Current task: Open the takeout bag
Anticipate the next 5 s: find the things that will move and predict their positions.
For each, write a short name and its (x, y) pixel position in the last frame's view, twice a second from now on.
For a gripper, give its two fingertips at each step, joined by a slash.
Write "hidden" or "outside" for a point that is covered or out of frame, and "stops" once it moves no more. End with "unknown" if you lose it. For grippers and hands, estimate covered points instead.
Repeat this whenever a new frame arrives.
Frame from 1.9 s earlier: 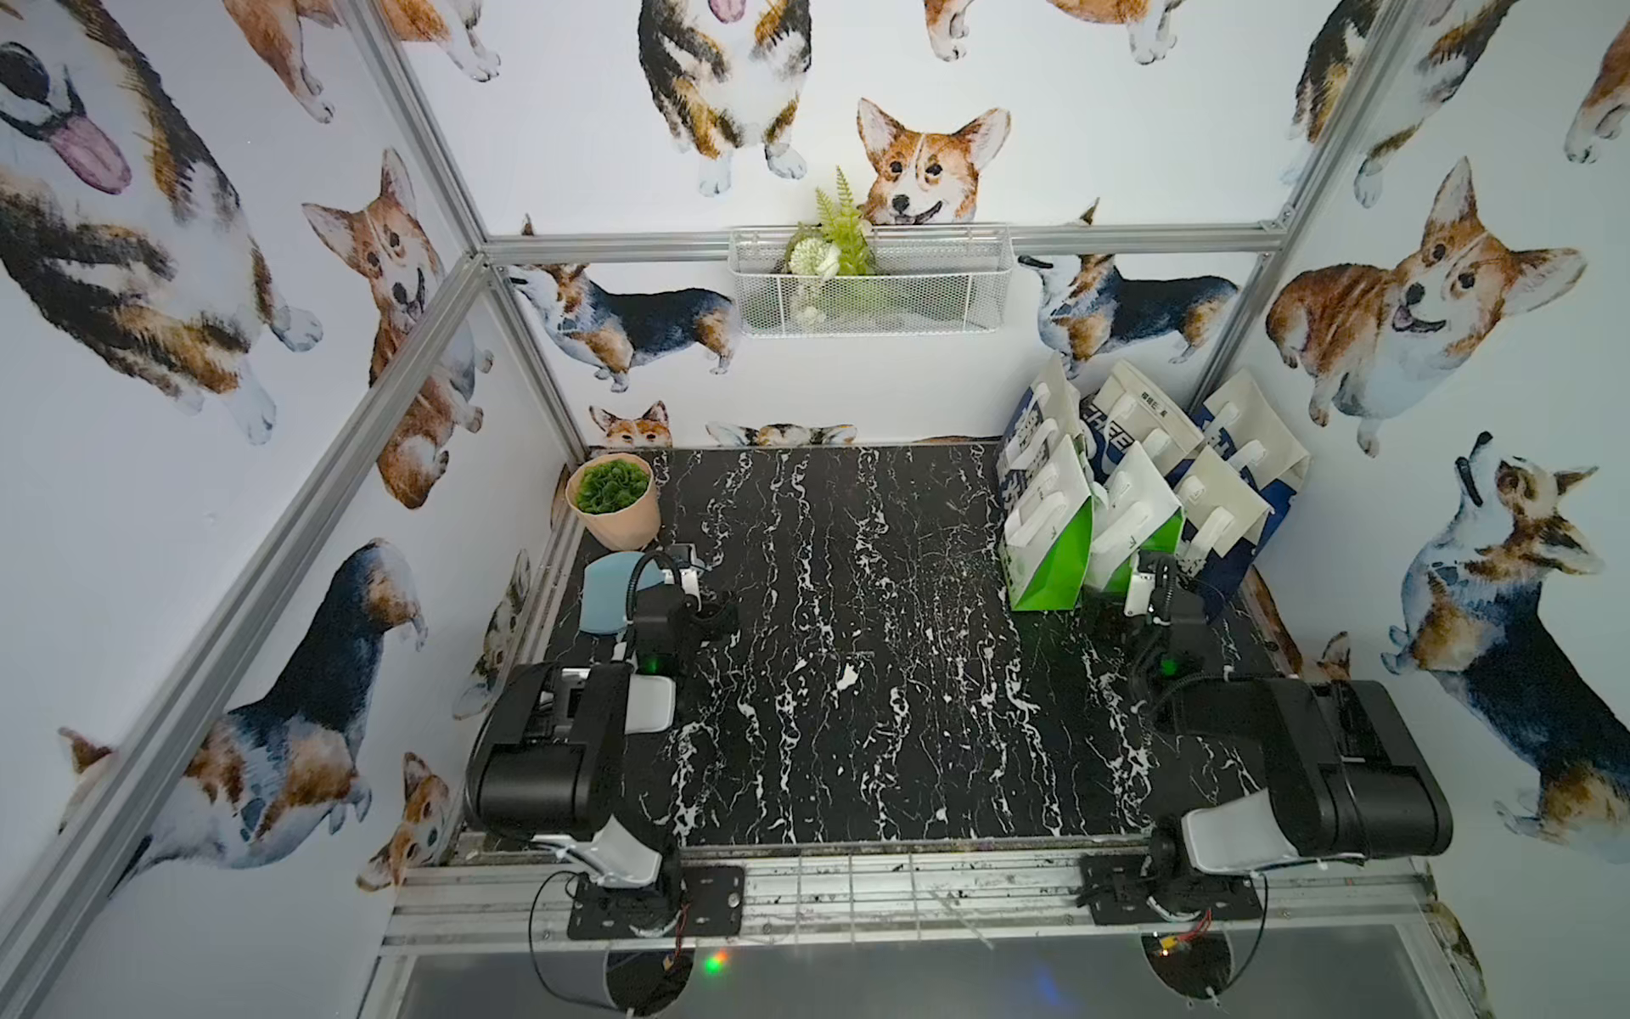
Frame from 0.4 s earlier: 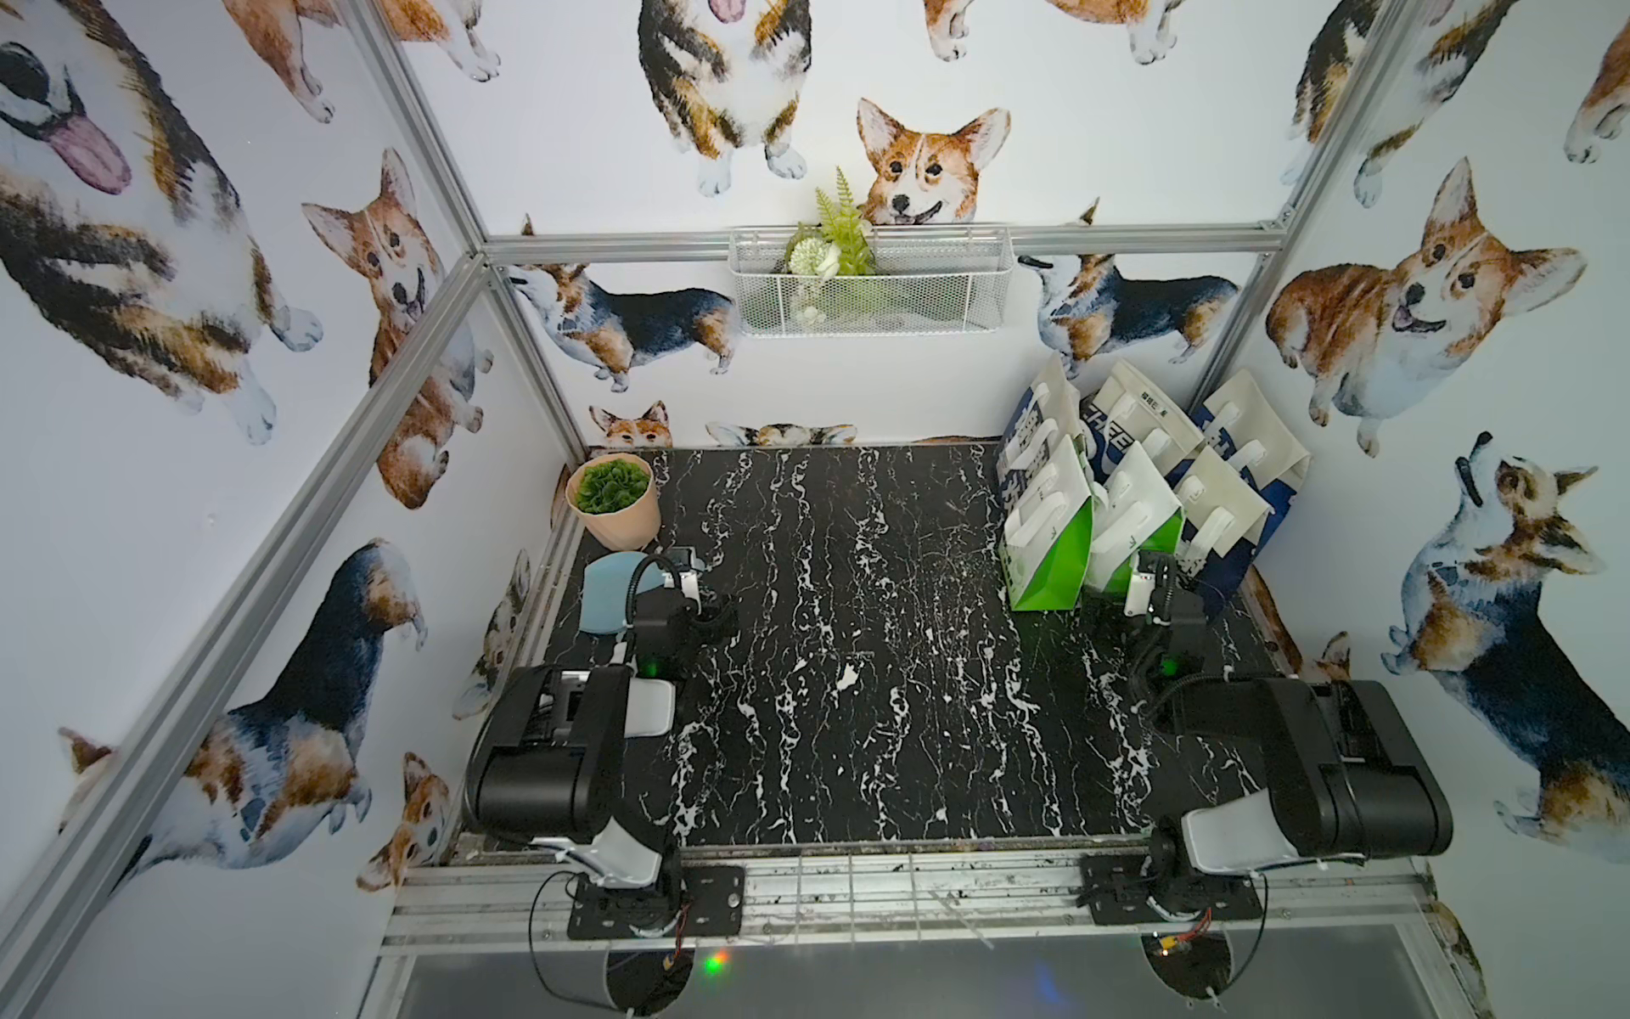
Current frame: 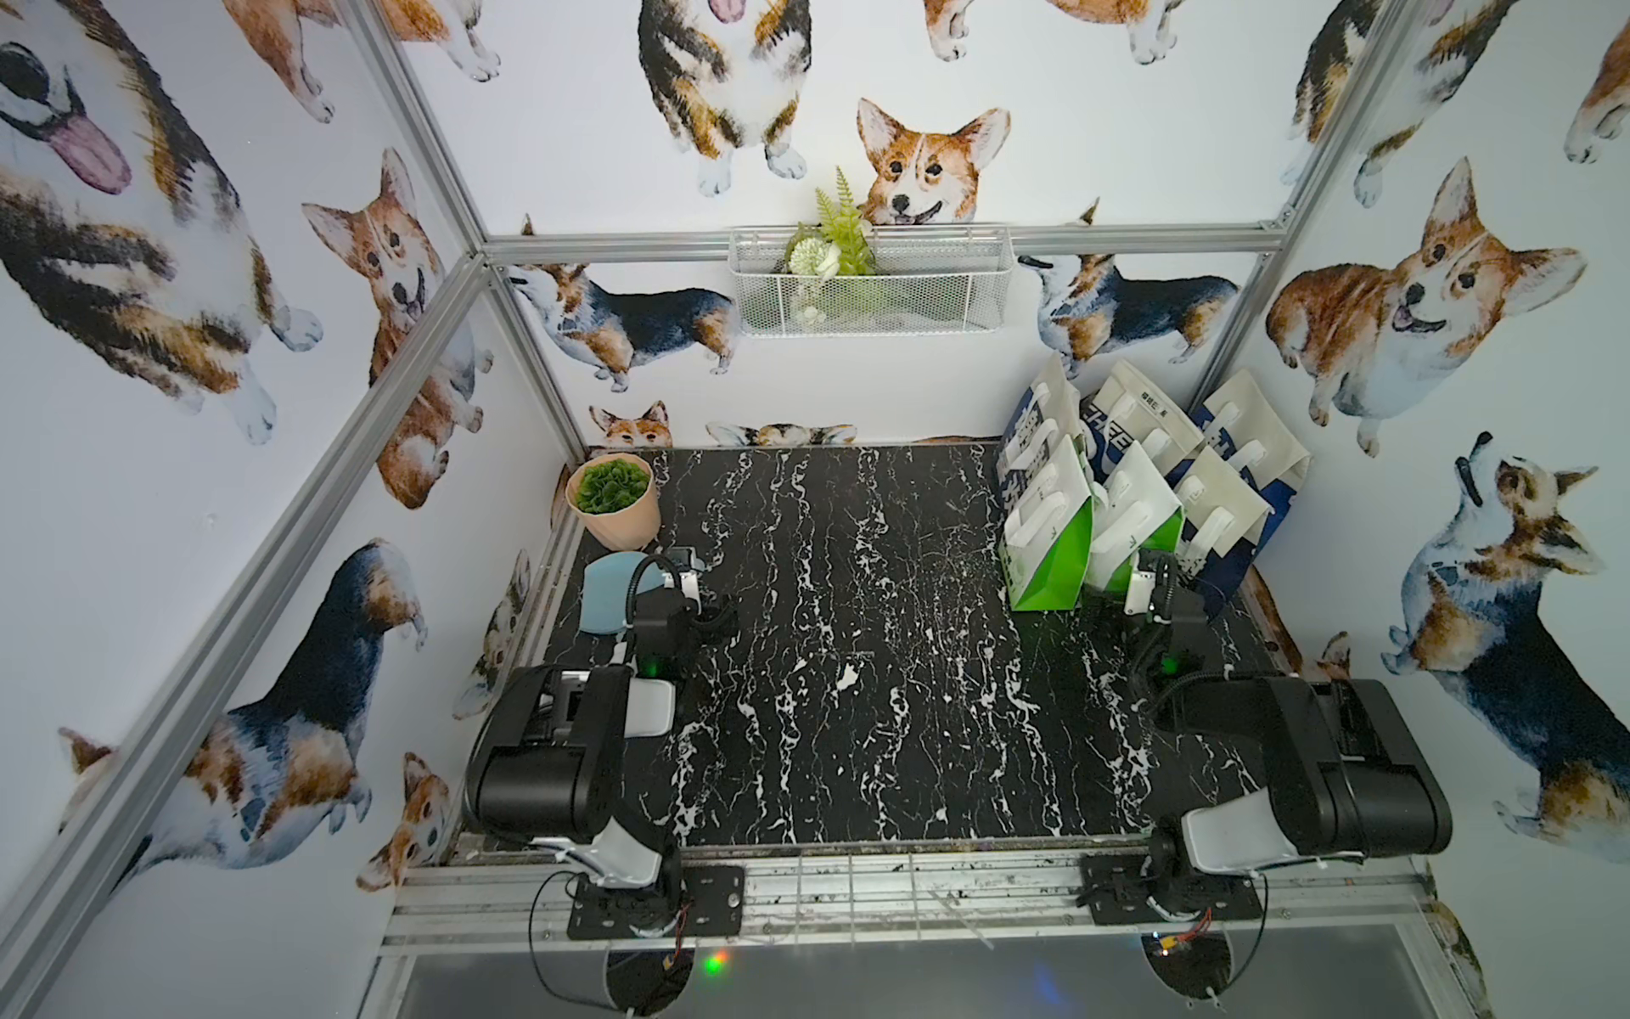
right gripper: (1088, 596)/(1090, 629) (1088, 596)/(1090, 629) (1088, 596)/(1090, 629) (1089, 607)/(1092, 640) (1093, 611)/(1096, 644) (1099, 593)/(1100, 629) (1119, 554)/(1111, 600) (1119, 516)/(1107, 566) (1088, 482)/(1081, 523) (1064, 465)/(1060, 500) (1050, 487)/(1049, 519)

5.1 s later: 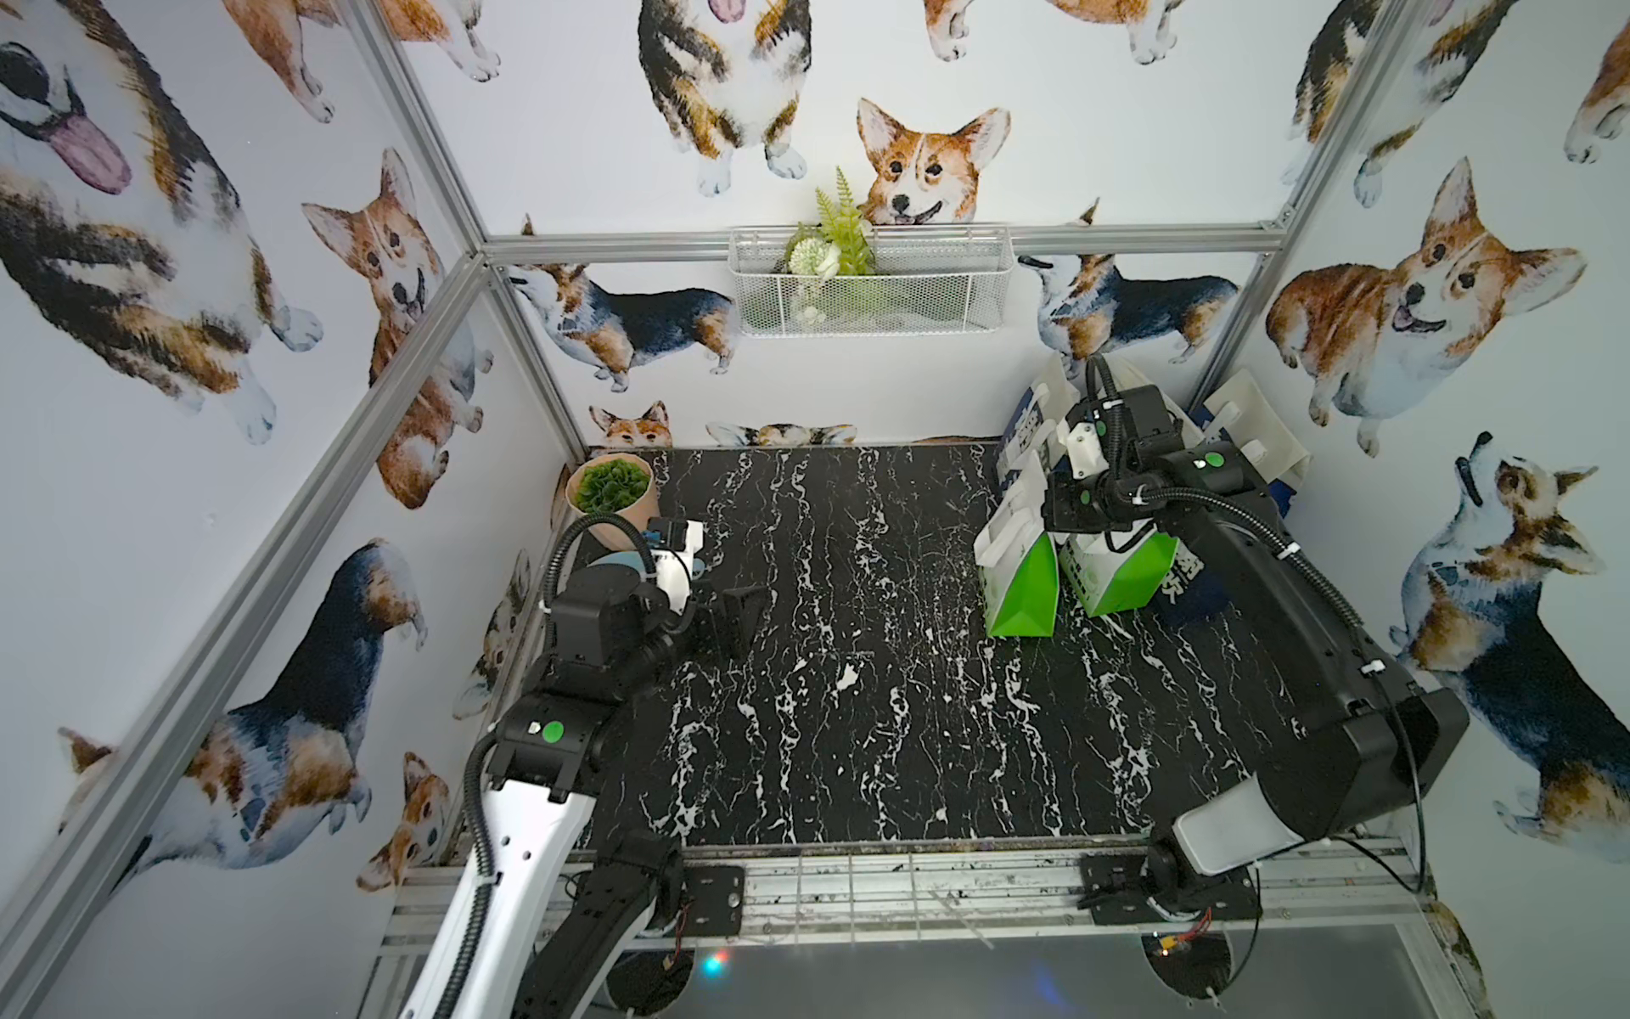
green and white takeout bag: (1019, 558) (914, 571) (889, 560) (892, 560) (894, 561) (897, 570) (908, 600) stops
left gripper: (767, 588)/(754, 647) (774, 586)/(762, 647) (787, 583)/(774, 645) (876, 561)/(863, 619) (934, 530)/(922, 577) (931, 528)/(918, 561) (927, 551)/(898, 591) (891, 557)/(882, 578) (890, 588)/(868, 604) (895, 635)/(868, 658) (905, 618)/(881, 639)
right gripper: (1047, 492)/(1047, 522) (935, 507)/(935, 543) (889, 502)/(886, 535) (972, 515)/(972, 560) (1022, 532)/(1025, 585) (1037, 550)/(1042, 601) (1036, 552)/(1041, 603) (1032, 563)/(1039, 610) stops

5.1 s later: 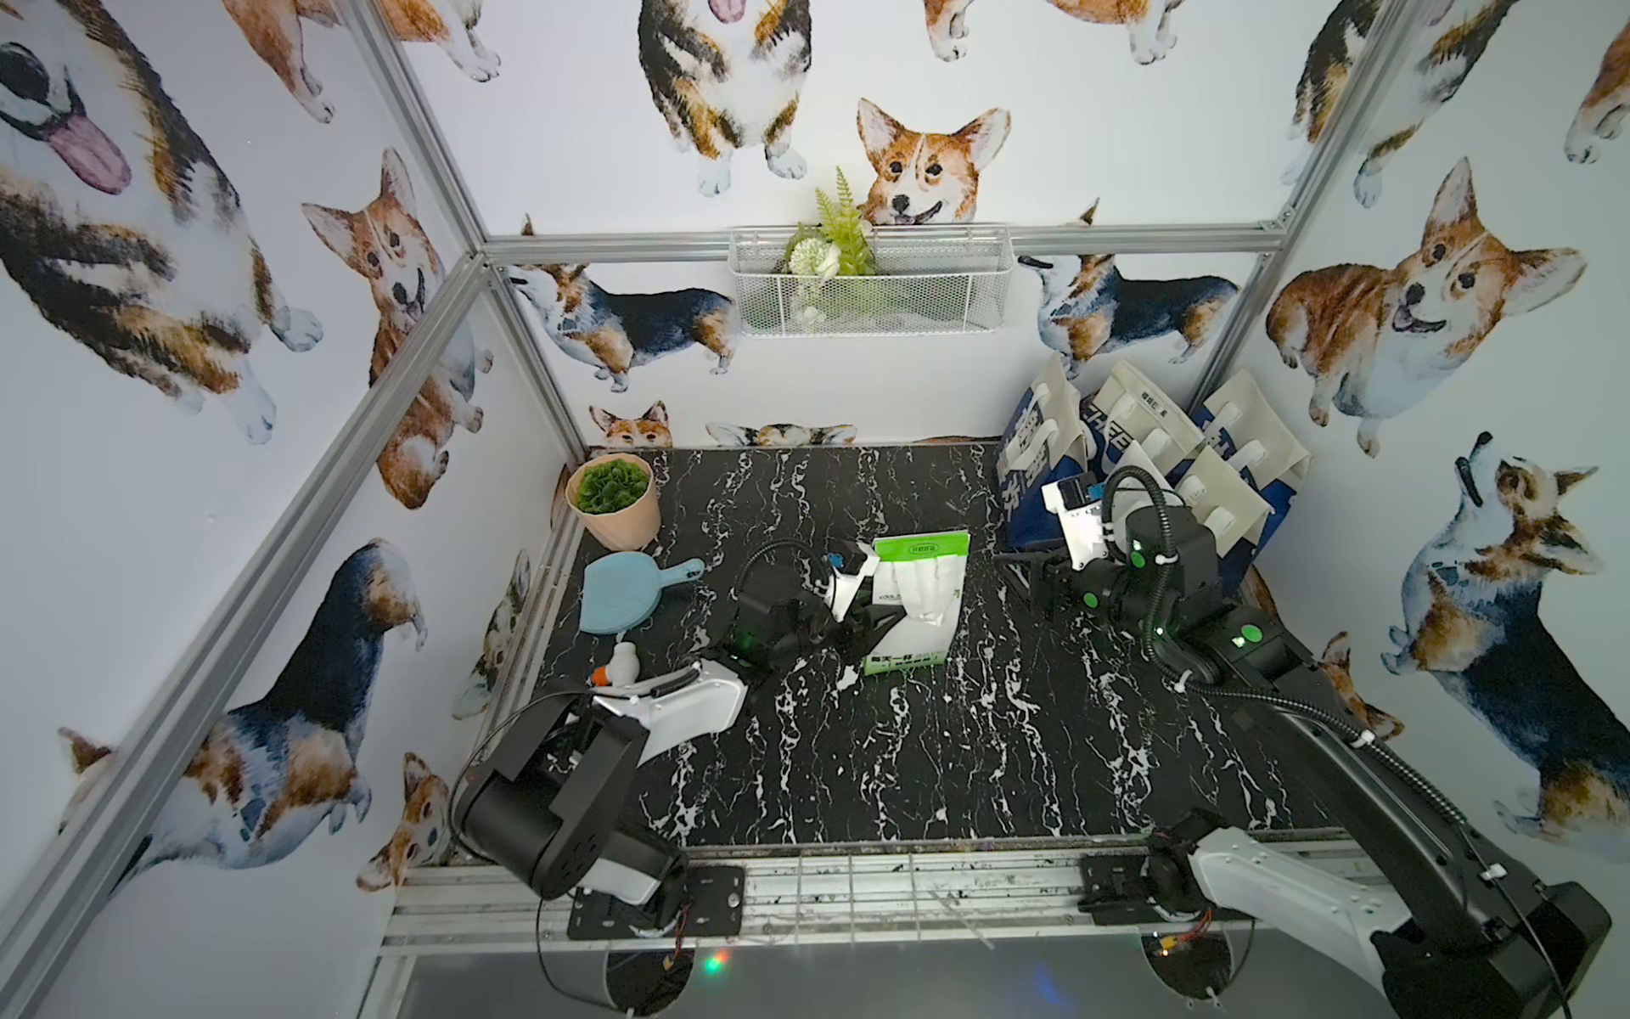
right gripper: (1029, 566)/(1037, 611) (983, 560)/(1009, 599) (932, 604)/(967, 616) (906, 604)/(924, 623) (900, 563)/(894, 592) (896, 545)/(889, 576) (886, 543)/(881, 568) (882, 552)/(884, 562) (892, 549)/(895, 559) (908, 545)/(912, 555) (916, 543)/(921, 553)

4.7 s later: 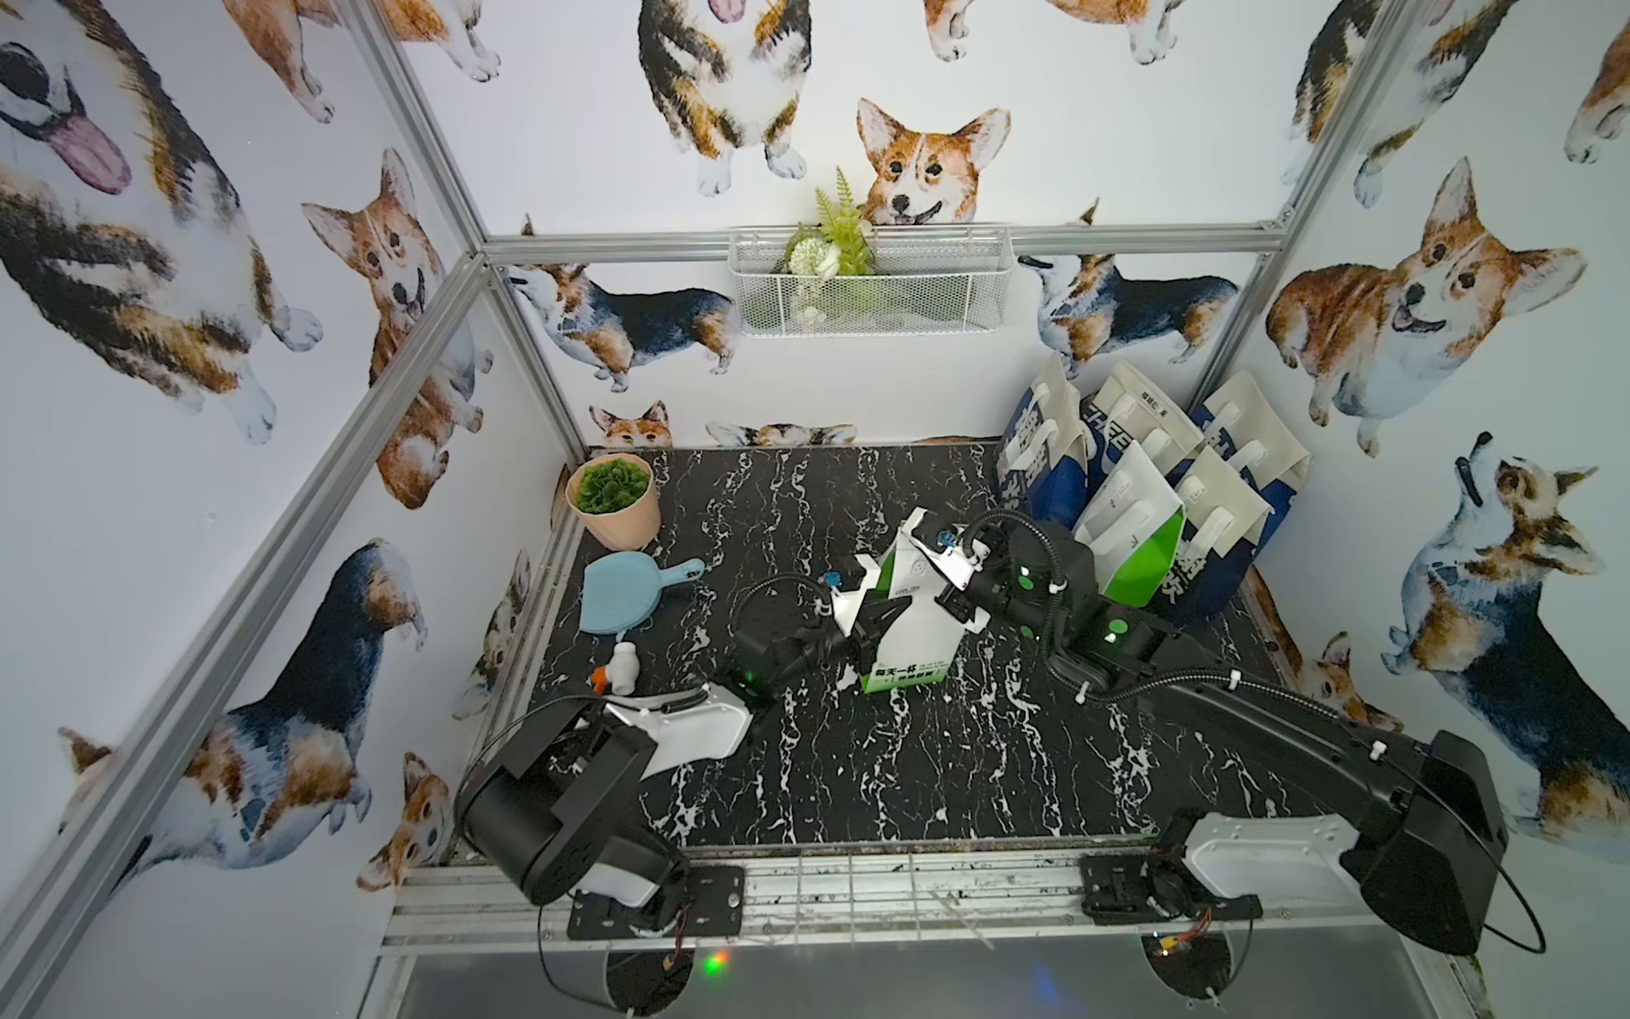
left gripper: (912, 596)/(902, 609) (914, 599)/(904, 609) (916, 599)/(906, 609) (918, 602)/(908, 612) (921, 604)/(911, 614) (922, 606)/(912, 616) stops
right gripper: (914, 543)/(919, 553) (917, 543)/(922, 553) (920, 543)/(926, 553) (925, 549)/(930, 559) (930, 554)/(935, 565) (932, 555)/(937, 566) (914, 555)/(919, 566) (907, 568)/(912, 578) (906, 578)/(911, 588) (904, 588)/(909, 598) (907, 594)/(912, 611)

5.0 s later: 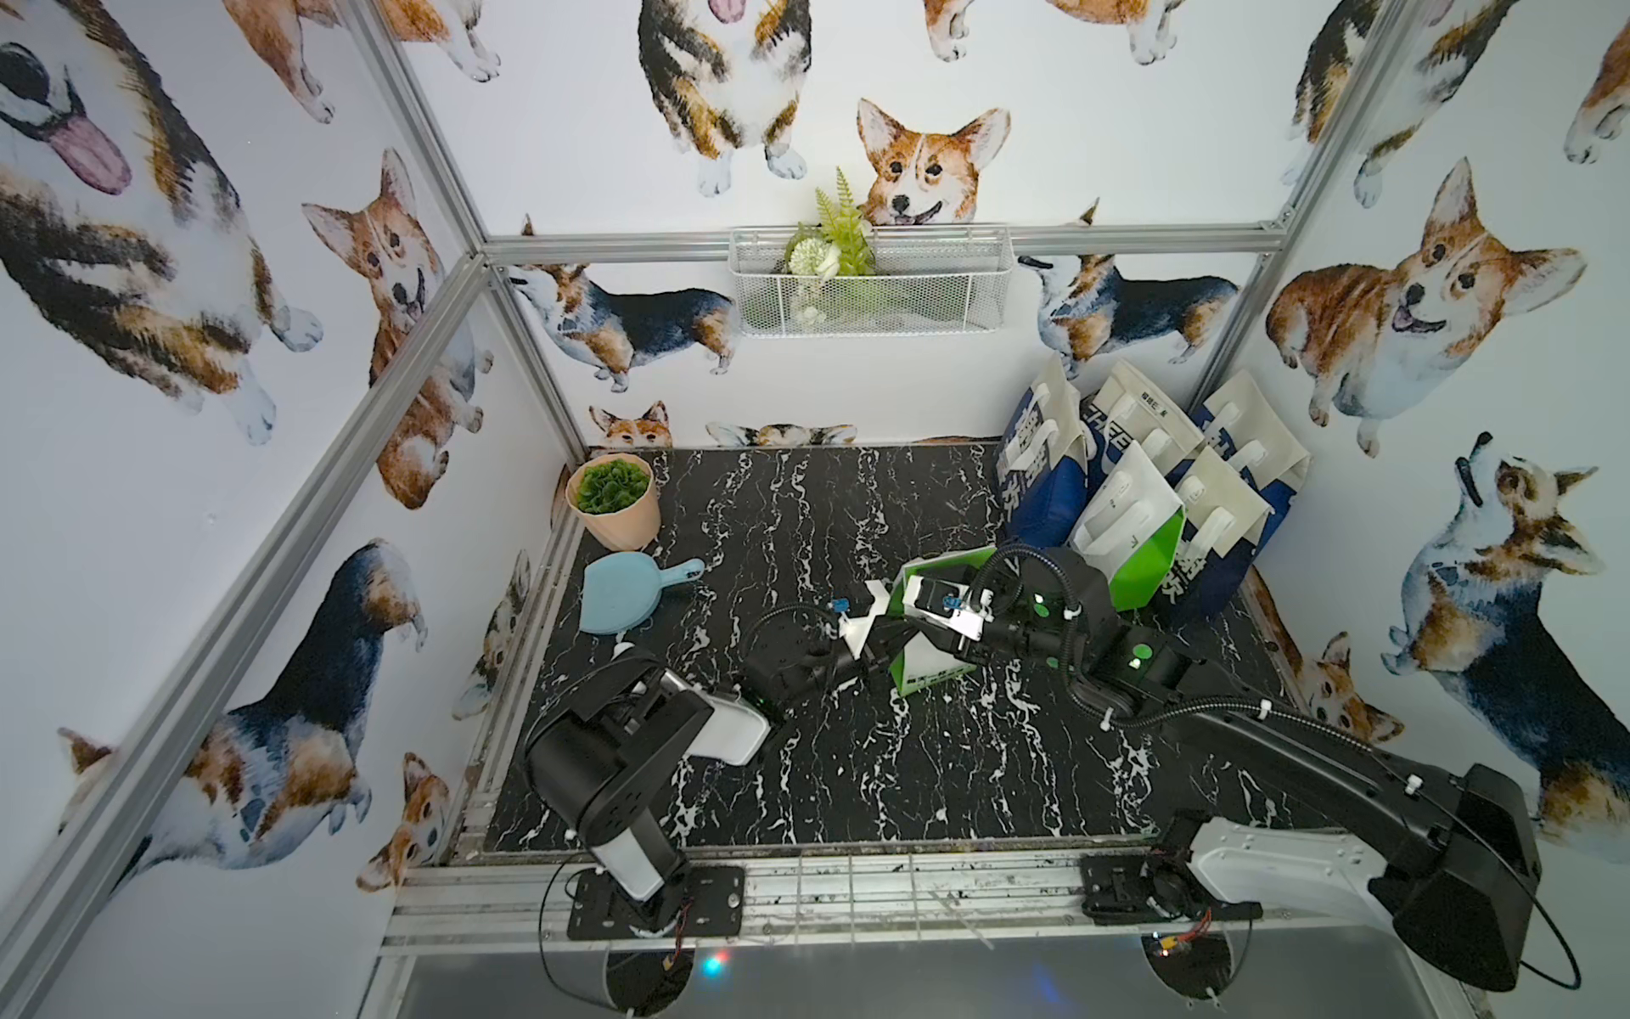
right gripper: (907, 594)/(912, 611) (909, 571)/(904, 604) (907, 560)/(896, 591) (907, 560)/(893, 589) (905, 560)/(893, 585) stops

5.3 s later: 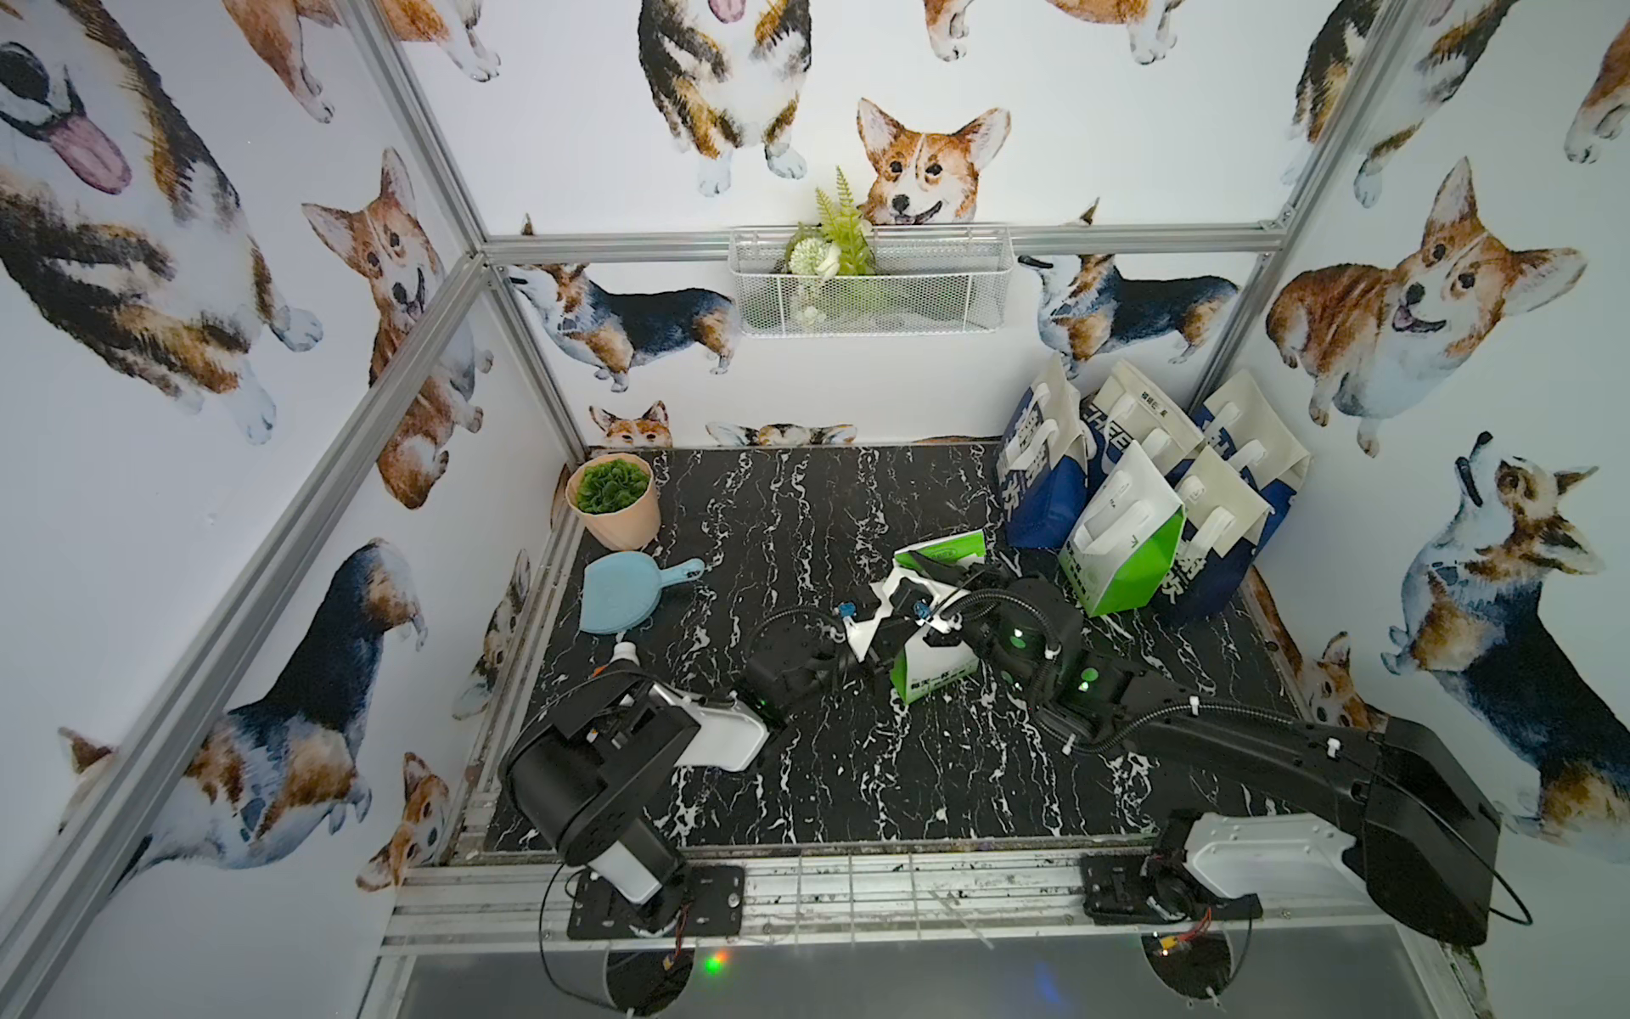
right gripper: (912, 553)/(899, 576) (904, 560)/(902, 573) (921, 566)/(922, 581) (938, 572)/(943, 589) (950, 574)/(956, 593) (955, 570)/(959, 592) (959, 568)/(960, 591) (954, 577)/(958, 599) (945, 591)/(955, 611) stops

